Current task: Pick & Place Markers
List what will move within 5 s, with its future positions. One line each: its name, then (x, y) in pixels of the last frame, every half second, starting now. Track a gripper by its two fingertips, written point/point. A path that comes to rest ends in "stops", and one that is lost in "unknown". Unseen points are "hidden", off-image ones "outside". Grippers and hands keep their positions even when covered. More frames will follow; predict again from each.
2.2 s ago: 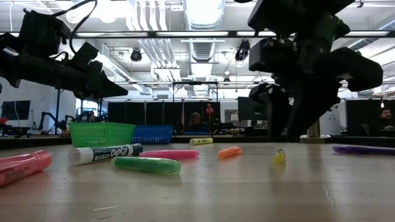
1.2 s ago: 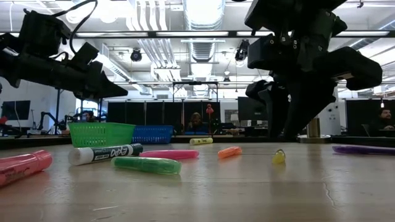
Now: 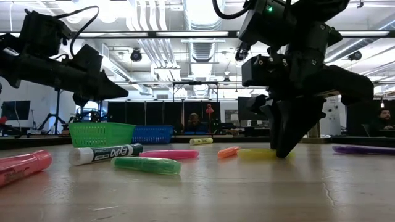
slim yellow highlighter: (266, 154) (244, 141) (208, 109) (175, 64) (166, 40) (155, 44) (134, 76) (113, 108) hidden hidden hidden
robot's left gripper: (127, 94)/(128, 94) (130, 91)/(130, 90) (132, 88)/(132, 88) (147, 68)/(147, 63) (160, 33)/(159, 27) (172, 29)/(171, 24) (148, 63)/(149, 62) (116, 111)/(117, 111) (111, 121)/(115, 121) (140, 80)/(140, 80) (129, 75)/(129, 75)
robot's right gripper: (281, 159)/(279, 159) (255, 147)/(253, 147) (223, 120)/(221, 120) (176, 77)/(176, 78) (163, 43)/(164, 45) (162, 42)/(163, 45) (164, 59)/(165, 63) (165, 61)/(166, 65) (165, 64)/(166, 67) (200, 92)/(200, 93) (340, 104)/(338, 105)

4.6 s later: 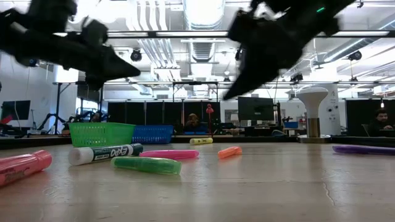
teal marker: hidden hidden hidden hidden (347, 94) (214, 121) (171, 141) (168, 146) (168, 146) (167, 146) (161, 145)
robot's left gripper: (139, 73)/(139, 72) (129, 75)/(129, 75) (129, 76)/(129, 76) (129, 78)/(129, 78) (128, 82)/(128, 82) (128, 82)/(128, 82) (128, 82)/(128, 82) (128, 86)/(128, 86) (138, 91)/(138, 91) (158, 121)/(159, 122) (163, 145)/(165, 147)
robot's right gripper: (223, 99)/(222, 100) (373, 104)/(368, 106) outside outside outside (191, 121)/(191, 120) (177, 152)/(177, 150) (173, 127)/(173, 125) (206, 73)/(206, 73) (241, 63)/(241, 63) (243, 63)/(243, 63)

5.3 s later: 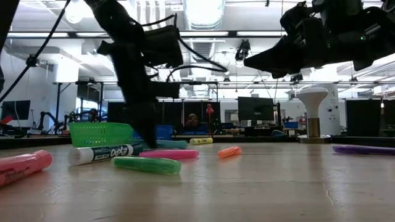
teal marker: (157, 144) (122, 105) (103, 109) (94, 121) hidden hidden hidden hidden hidden hidden hidden
robot's left gripper: (154, 145)/(154, 147) (118, 92)/(117, 94) (99, 113)/(98, 114) (96, 121)/(95, 123) (95, 120)/(94, 123) (97, 120)/(96, 123) (97, 117)/(95, 123) (97, 101)/(97, 106) (117, 99)/(117, 99) (119, 94)/(119, 93) (150, 122)/(151, 121)

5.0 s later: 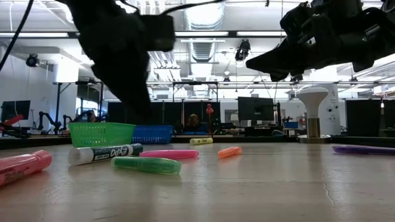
slim pink highlighter: (169, 154) (168, 155) (154, 150) (129, 119) (103, 88) (99, 120) hidden hidden hidden hidden hidden
robot's left gripper: (150, 122)/(151, 121) (157, 148)/(158, 152) (145, 147)/(145, 148) (131, 64)/(132, 63) (99, 89)/(100, 90) (94, 121)/(95, 121) (97, 116)/(100, 117) (141, 85)/(142, 84) (131, 87)/(132, 87) (131, 88)/(131, 88) (131, 90)/(131, 90)
robot's right gripper: (246, 64)/(245, 65) (246, 65)/(246, 65) (247, 68)/(246, 68) (276, 69)/(276, 70) (286, 62)/(285, 62) (286, 62)/(285, 62) (285, 60)/(284, 60) (266, 62)/(266, 62) (259, 102)/(260, 102) (373, 105)/(377, 103) outside

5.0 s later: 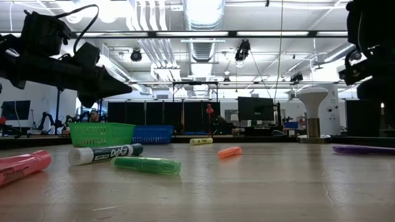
thick pink marker: hidden hidden hidden hidden hidden hidden hidden hidden (292, 94) (194, 121) (169, 139)
robot's left gripper: (131, 90)/(131, 90) (131, 91)/(131, 90) (130, 92)/(130, 92) (130, 92)/(130, 92) (130, 94)/(130, 94) (130, 94)/(130, 94) (130, 96)/(130, 96) (130, 96)/(130, 96) (130, 96)/(130, 96) (130, 96)/(130, 96) (129, 100)/(129, 99)
robot's right gripper: outside outside outside outside outside outside outside outside (253, 61)/(252, 64) (161, 115)/(161, 114) (143, 138)/(143, 136)

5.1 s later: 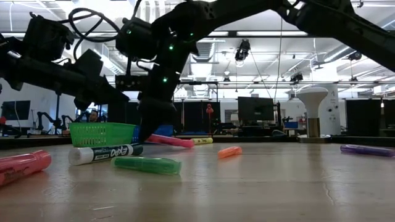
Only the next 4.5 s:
thick pink marker: (168, 141) (160, 145) (161, 145) (162, 145) (160, 145) (160, 145) (160, 146) stops
robot's left gripper: (128, 100)/(128, 100) (128, 100)/(128, 100) (126, 105)/(126, 105) (126, 106)/(126, 106) (134, 114)/(135, 113) (161, 133)/(164, 133) (164, 149)/(166, 150) (162, 137)/(164, 137) (157, 150)/(158, 151) (158, 142)/(160, 142)
robot's right gripper: (141, 140)/(142, 138) (133, 143)/(134, 139) (131, 121)/(132, 120) (156, 52)/(156, 52) (232, 34)/(232, 34) (256, 44)/(255, 44) (256, 47)/(256, 47) stops

